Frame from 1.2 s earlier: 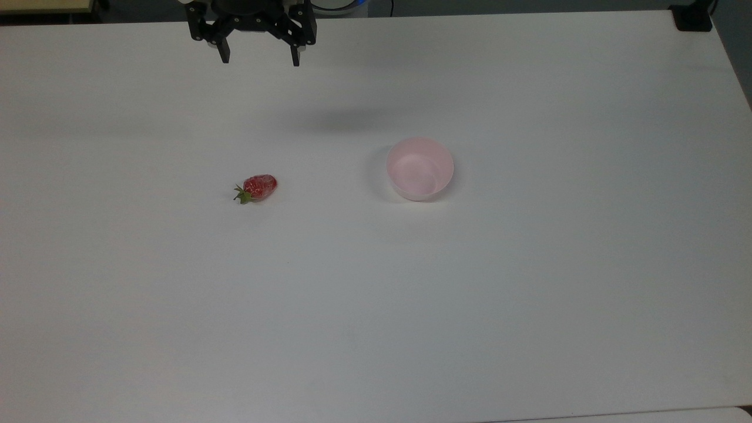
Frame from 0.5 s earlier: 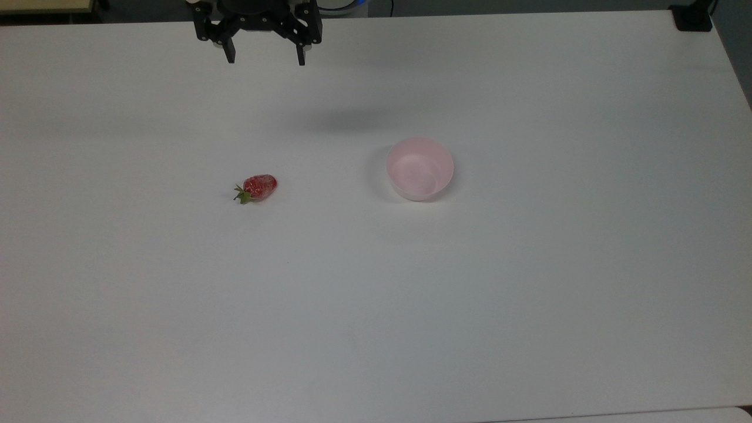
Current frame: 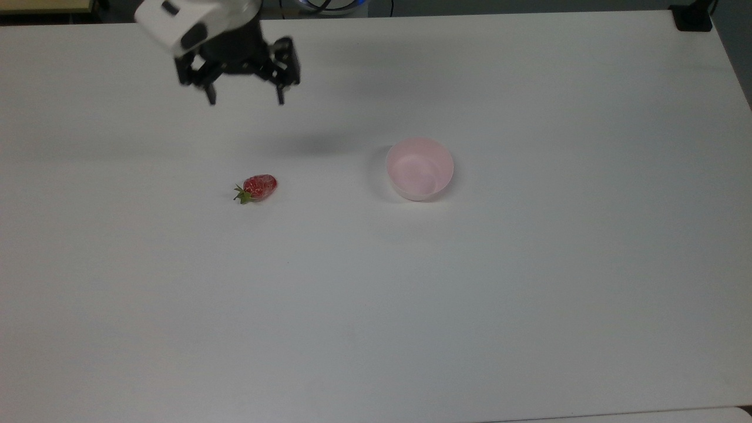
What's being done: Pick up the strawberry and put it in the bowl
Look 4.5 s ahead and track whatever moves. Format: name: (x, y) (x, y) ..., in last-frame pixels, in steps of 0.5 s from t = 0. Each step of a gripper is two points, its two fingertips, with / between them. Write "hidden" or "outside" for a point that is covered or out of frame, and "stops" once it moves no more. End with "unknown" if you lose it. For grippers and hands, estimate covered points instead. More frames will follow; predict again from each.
red strawberry: (256, 188) (256, 188) (257, 190) (260, 193) (272, 188) (344, 168) (433, 163) (423, 177) stops
gripper: (219, 98)/(282, 98) (210, 173)/(263, 174) (232, 177)/(277, 191) (258, 195)/(282, 205) (254, 194)/(274, 203) (337, 169)/(360, 174) (435, 169)/(458, 171) (408, 179)/(456, 184) (323, 116)/(383, 120) unknown

